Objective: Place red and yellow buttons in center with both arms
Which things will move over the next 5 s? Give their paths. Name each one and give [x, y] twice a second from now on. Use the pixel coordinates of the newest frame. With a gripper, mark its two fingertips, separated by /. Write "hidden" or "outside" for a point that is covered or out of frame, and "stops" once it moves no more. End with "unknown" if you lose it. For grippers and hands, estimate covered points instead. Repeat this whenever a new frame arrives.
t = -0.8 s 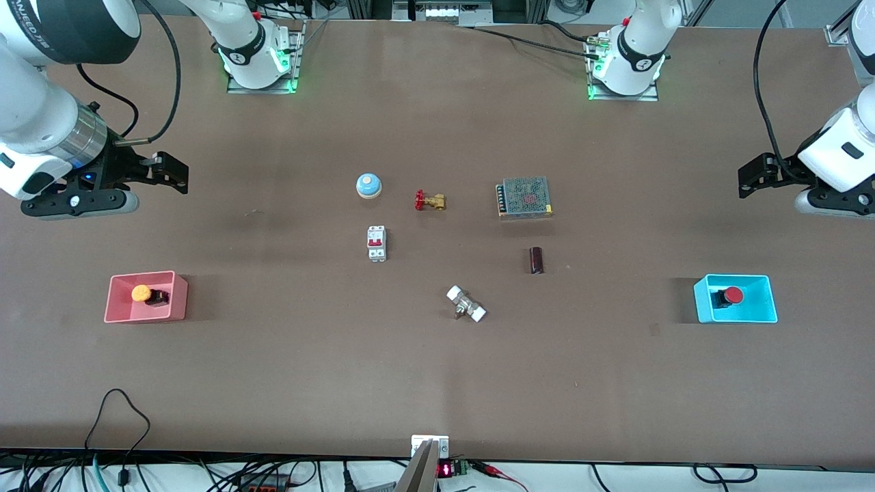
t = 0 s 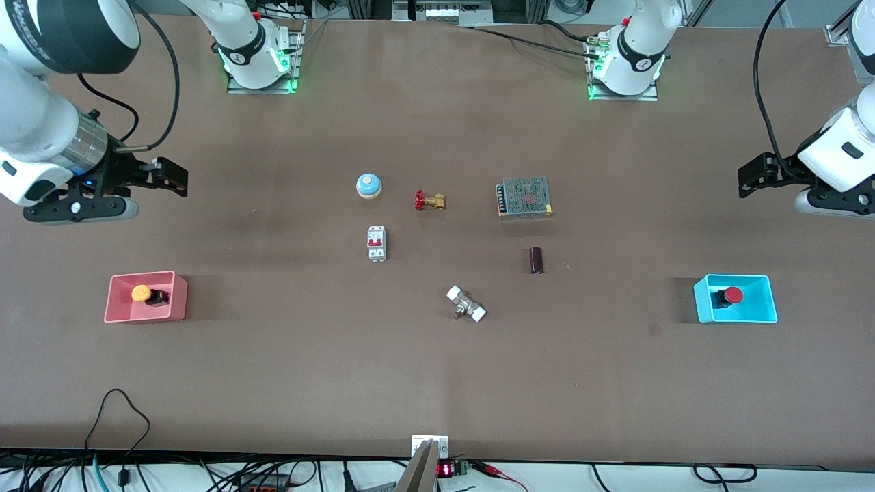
yellow push button: [149, 295] [149, 295] [149, 295] [149, 295] [149, 295] [149, 295] [149, 295] [149, 295] [149, 295] [141, 289] [192, 259]
red push button: [727, 297] [727, 297] [727, 297] [727, 297] [727, 297] [727, 297] [727, 297] [727, 297] [727, 297] [727, 297] [752, 288]
robot's left gripper: [742, 193]/[799, 198] [743, 192]/[800, 196] [757, 225]/[810, 225] [757, 280]/[799, 270] [744, 304]/[779, 289] [739, 305]/[773, 288] [724, 308]/[755, 291] [720, 309]/[749, 292] [719, 307]/[744, 293] [721, 303]/[734, 296] [742, 297]/[756, 291]
robot's right gripper: [130, 196]/[182, 192] [133, 234]/[182, 231] [116, 267]/[161, 260] [107, 293]/[150, 284] [115, 301]/[157, 292] [123, 301]/[163, 291] [125, 300]/[164, 291] [133, 300]/[160, 293] [140, 300]/[155, 295] [133, 297]/[149, 292] [169, 259]/[186, 255]

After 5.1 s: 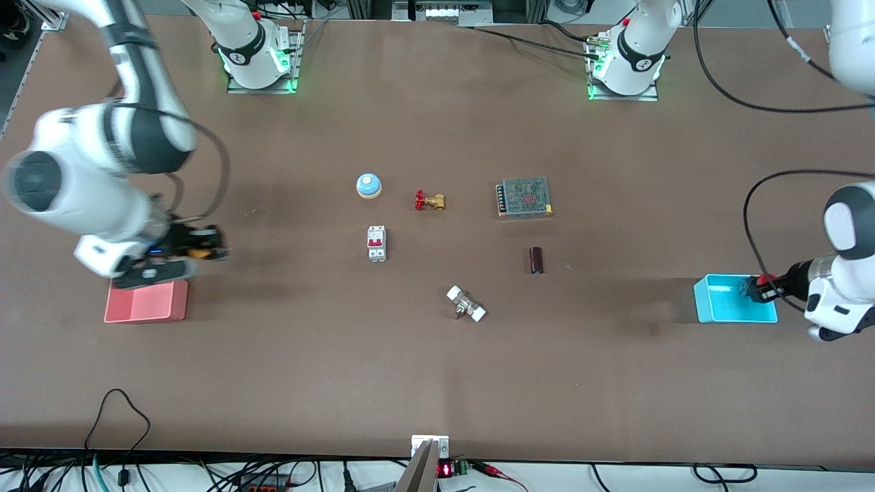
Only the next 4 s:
yellow push button: [206, 251] [260, 249] [308, 246] stops
red push button: [759, 286] [690, 270] [627, 254] [604, 246] stops
robot's left gripper: [750, 292]/[765, 285] [695, 269]/[712, 265] [618, 259]/[631, 253] [599, 253]/[611, 246] [592, 256]/[613, 245] [614, 251]/[651, 237] [679, 238]/[729, 240] [721, 213]/[777, 223] [732, 184]/[790, 193]
robot's right gripper: [196, 255]/[213, 251] [274, 247]/[290, 246] [301, 249]/[316, 247] [307, 249]/[321, 248] [301, 250]/[326, 248] [295, 259]/[332, 259] [229, 253]/[273, 248] [125, 216]/[176, 215] [123, 215]/[175, 211]

